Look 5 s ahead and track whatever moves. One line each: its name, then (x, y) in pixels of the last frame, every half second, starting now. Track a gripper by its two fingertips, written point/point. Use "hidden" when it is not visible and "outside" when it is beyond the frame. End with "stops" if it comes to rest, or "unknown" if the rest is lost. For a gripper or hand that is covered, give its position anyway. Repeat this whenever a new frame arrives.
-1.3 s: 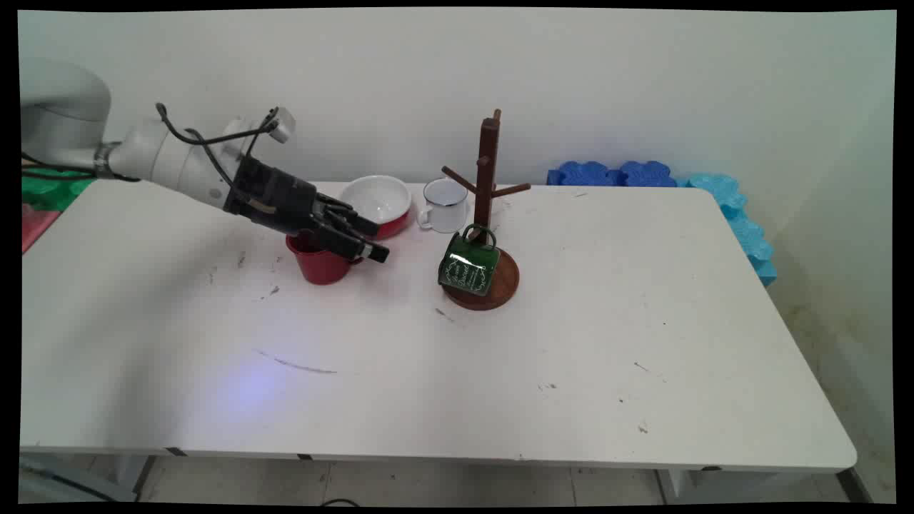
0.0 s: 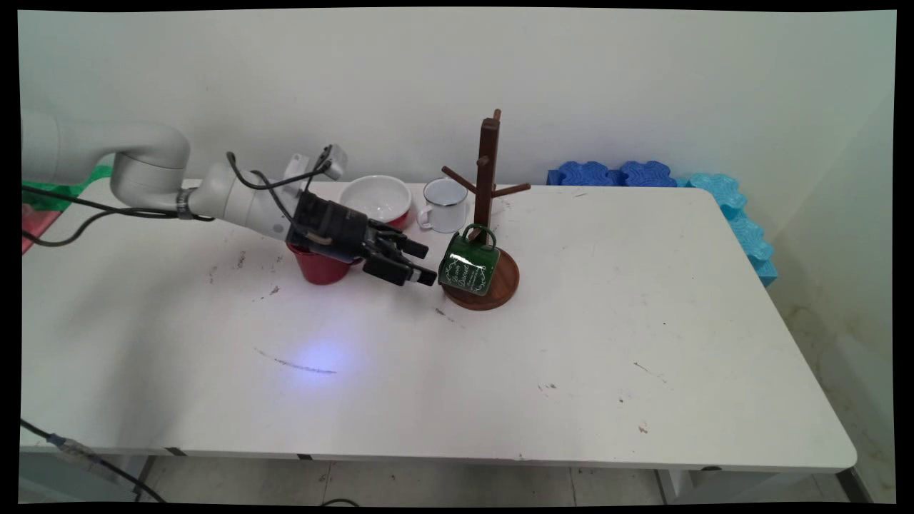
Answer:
black robot gripper: (434, 278)/(426, 253) (442, 279)/(436, 258) (451, 278)/(447, 265) (457, 275)/(454, 268) (459, 276)/(456, 271) (460, 282)/(457, 276) (458, 284)/(455, 278) (452, 285)/(451, 278) (449, 287)/(448, 279) stops

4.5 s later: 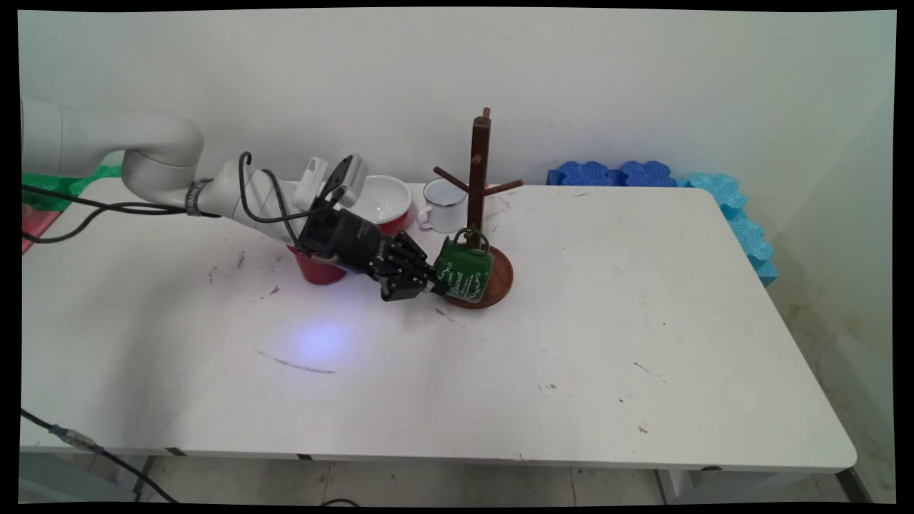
green mug: (464, 268) (464, 270) (458, 274) (448, 275) (429, 275) (410, 274) (389, 271) (369, 270) (357, 271) (356, 275) (359, 282)
black robot gripper: (447, 288)/(446, 281) (446, 290)/(444, 283) (438, 290)/(438, 283) (428, 290)/(428, 283) (409, 289)/(410, 282) (390, 288)/(391, 281) (370, 285)/(372, 278) (351, 284)/(355, 277) (340, 285)/(344, 278) (340, 290)/(344, 283) (343, 298)/(347, 291)

